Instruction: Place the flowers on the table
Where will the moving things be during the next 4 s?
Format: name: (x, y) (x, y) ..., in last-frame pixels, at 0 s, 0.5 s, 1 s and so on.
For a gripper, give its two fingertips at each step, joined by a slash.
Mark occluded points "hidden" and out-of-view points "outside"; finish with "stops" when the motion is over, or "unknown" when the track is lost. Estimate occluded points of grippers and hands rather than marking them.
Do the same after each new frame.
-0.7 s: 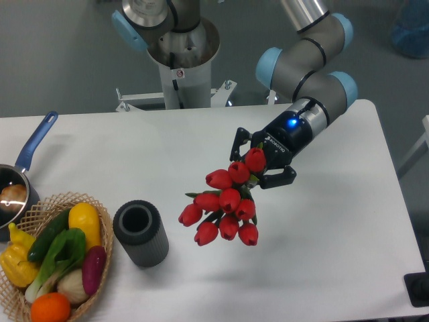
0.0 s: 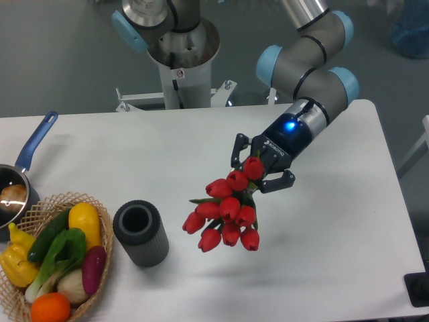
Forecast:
red tulip bouquet: (230, 205) (235, 213) (240, 222) (241, 233) (238, 244) (237, 255) (242, 256) (247, 256) (250, 257)
gripper: (238, 197)/(227, 187) (237, 211)/(227, 202) (245, 217)/(235, 209) (250, 219)/(240, 211) (250, 217)/(240, 209) (249, 219)/(236, 208) (248, 219)/(234, 207) (275, 213)/(244, 189) (297, 186)/(265, 166)

